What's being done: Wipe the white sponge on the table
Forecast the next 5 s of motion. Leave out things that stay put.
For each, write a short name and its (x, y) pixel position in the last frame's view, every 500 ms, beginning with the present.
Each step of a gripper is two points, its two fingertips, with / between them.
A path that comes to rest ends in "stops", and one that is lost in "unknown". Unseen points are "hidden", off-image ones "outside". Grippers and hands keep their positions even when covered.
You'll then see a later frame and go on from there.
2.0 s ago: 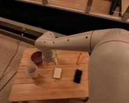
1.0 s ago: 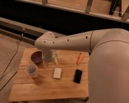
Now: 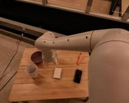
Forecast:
white sponge: (58, 73) (58, 73) (58, 73) (58, 73) (58, 73) (58, 73) (57, 73) (57, 73) (58, 73) (58, 75) (58, 76)
robot's right gripper: (45, 68)/(58, 67) (49, 68)/(61, 67) (53, 68)/(65, 68) (52, 71)/(63, 71) (52, 75)/(63, 75) (52, 77)/(63, 77) (52, 77)/(63, 77) (51, 78)/(62, 78) (55, 77)/(60, 77) (58, 77)/(59, 77) (59, 79)/(60, 79)

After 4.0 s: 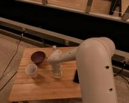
white sponge: (58, 73) (58, 75) (58, 76) (57, 78) (55, 80) (53, 77) (54, 75) (55, 72) (58, 70) (60, 71) (61, 72)
robot's right gripper: (55, 77)/(60, 77) (58, 77)/(59, 77) (59, 79)/(60, 79) (57, 83)/(58, 83) (53, 84)/(54, 84) (51, 81)/(52, 81) (52, 79)/(53, 79) (54, 76)/(55, 76) (56, 73)/(57, 73) (59, 75)/(59, 74) (59, 76)/(60, 76)

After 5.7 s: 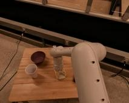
white sponge: (60, 75) (59, 75) (57, 75) (56, 75) (56, 73) (55, 71) hidden hidden hidden hidden (57, 76)
robot's right gripper: (59, 79)/(60, 79) (57, 81)/(58, 81) (54, 81)/(55, 81) (52, 80)/(53, 80) (52, 77)/(52, 77) (54, 73)/(55, 73) (59, 72)/(60, 72) (64, 73)/(64, 73) (63, 76)/(63, 75) (60, 78)/(60, 77) (57, 79)/(58, 78)

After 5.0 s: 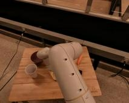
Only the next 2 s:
robot's right gripper: (57, 79)/(58, 78) (53, 78)/(54, 77) (50, 76)/(50, 76) (49, 73)/(50, 73) (52, 72)/(53, 72)

